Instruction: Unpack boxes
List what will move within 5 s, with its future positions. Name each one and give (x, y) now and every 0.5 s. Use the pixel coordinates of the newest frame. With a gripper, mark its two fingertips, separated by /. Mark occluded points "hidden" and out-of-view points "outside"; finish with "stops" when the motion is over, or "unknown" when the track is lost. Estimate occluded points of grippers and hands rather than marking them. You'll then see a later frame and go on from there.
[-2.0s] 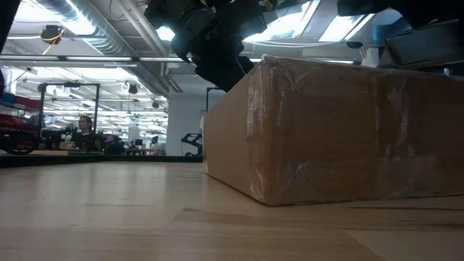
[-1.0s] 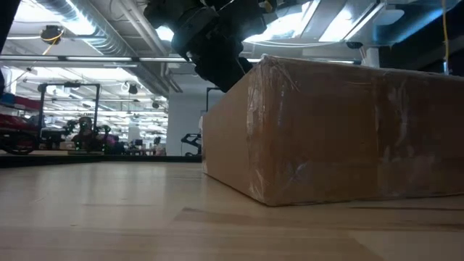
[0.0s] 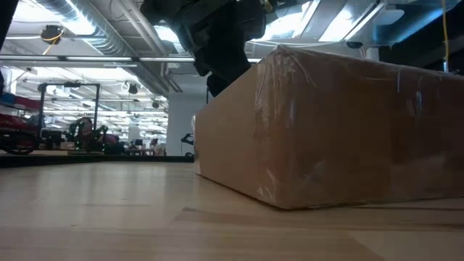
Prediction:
taped brown cardboard box: (345, 130) (355, 129) (360, 128) stops
left gripper: (265, 104)/(250, 116) (283, 102)/(265, 116) (291, 102)/(271, 116) stops

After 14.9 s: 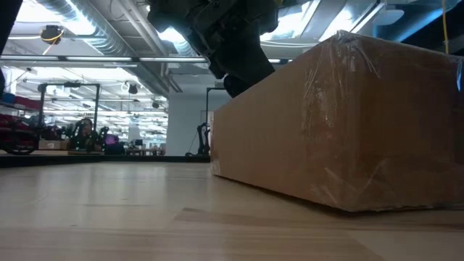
left gripper: (288, 102)/(270, 116) (288, 102)/(270, 116) (288, 102)/(270, 116) (287, 102)/(269, 116) (272, 49)/(276, 67) (182, 56)/(236, 64) (219, 77)/(267, 72) (256, 98)/(298, 80) (274, 95)/(313, 77) (283, 85)/(321, 68) (289, 79)/(326, 64)

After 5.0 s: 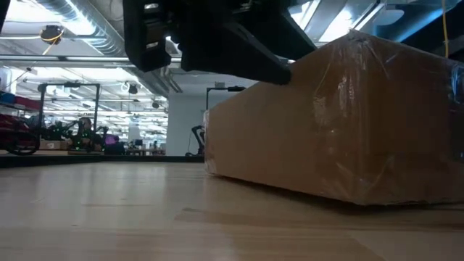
taped brown cardboard box: (360, 125) (361, 127) (364, 129) (365, 129) (365, 128) (367, 127) (369, 126) (369, 127) (365, 131) (357, 131) (354, 130)
left gripper: (289, 79)/(326, 64) (290, 78)/(327, 63) (300, 72)/(331, 54) (311, 77)/(341, 59) (318, 76)/(347, 58) (322, 75)/(349, 57) (328, 71)/(355, 54) (317, 79)/(342, 61) (295, 88)/(307, 75) (287, 67)/(284, 77) (288, 44)/(278, 77)

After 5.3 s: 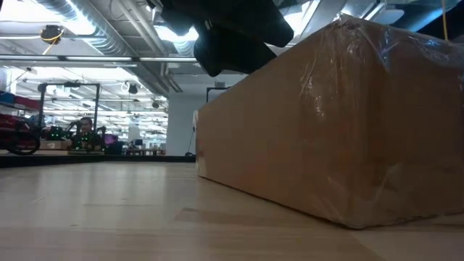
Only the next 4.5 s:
left gripper: (289, 40)/(283, 74) (290, 40)/(283, 74) (290, 40)/(283, 74) (290, 40)/(283, 74) (290, 40)/(283, 74) (290, 40)/(283, 74) (290, 40)/(283, 74) (291, 40)/(285, 73) (304, 33)/(294, 68) (296, 8)/(239, 35)
right gripper: outside outside outside outside outside outside (387, 25)/(399, 23) (355, 44)/(369, 43) (347, 61)/(359, 61) (342, 74)/(354, 74)

